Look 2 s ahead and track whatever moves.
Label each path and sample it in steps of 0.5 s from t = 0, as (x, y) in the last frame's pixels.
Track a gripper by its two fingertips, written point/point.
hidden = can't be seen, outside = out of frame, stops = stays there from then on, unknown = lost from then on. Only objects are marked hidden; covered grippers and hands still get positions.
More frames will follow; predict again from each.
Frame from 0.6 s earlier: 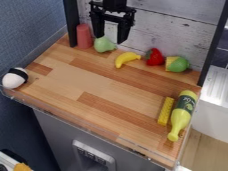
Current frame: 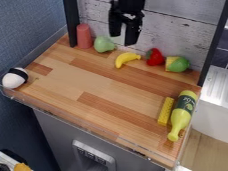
black robot gripper: (115, 36)/(130, 45) (127, 46)/(138, 57) (132, 60)/(142, 71) (128, 64)/(135, 71) (126, 66)/(131, 71)

